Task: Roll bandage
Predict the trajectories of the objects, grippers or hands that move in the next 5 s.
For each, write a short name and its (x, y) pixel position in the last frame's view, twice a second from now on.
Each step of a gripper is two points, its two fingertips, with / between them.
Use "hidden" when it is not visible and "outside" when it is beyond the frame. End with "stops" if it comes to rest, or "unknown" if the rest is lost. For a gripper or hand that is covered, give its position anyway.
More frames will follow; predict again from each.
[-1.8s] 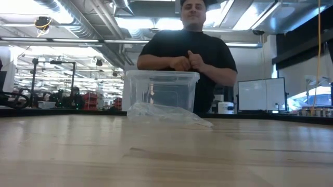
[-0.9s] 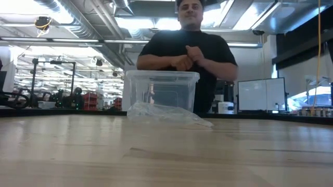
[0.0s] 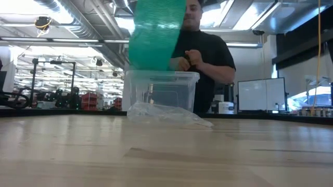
green bandage: (157, 33) (160, 46) (154, 46) (166, 45) (184, 46) (173, 45) (185, 44) (186, 42) (175, 31) (193, 27) (145, 31)

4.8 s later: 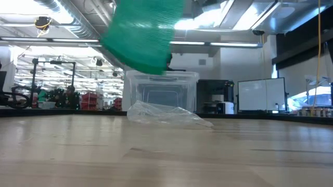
green bandage: (143, 34) (148, 26) (153, 20) (155, 26) (157, 33) (191, 26) (162, 31) (148, 33) (152, 34) (156, 34) (168, 30)
robot's right gripper: outside outside outside outside outside outside outside outside outside (162, 5)/(162, 6) (174, 7)/(174, 7)

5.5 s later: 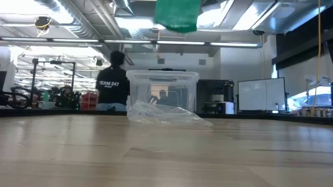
green bandage: (178, 15) (179, 2) hidden hidden hidden hidden (168, 27) (168, 17) (154, 11) (164, 19) (172, 18)

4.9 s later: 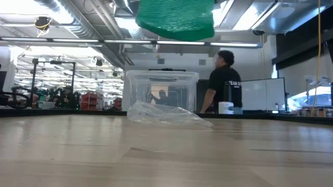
green bandage: (177, 18) (152, 16) (163, 15) (149, 6) (150, 5) (154, 5) hidden hidden (177, 7) (169, 6) hidden

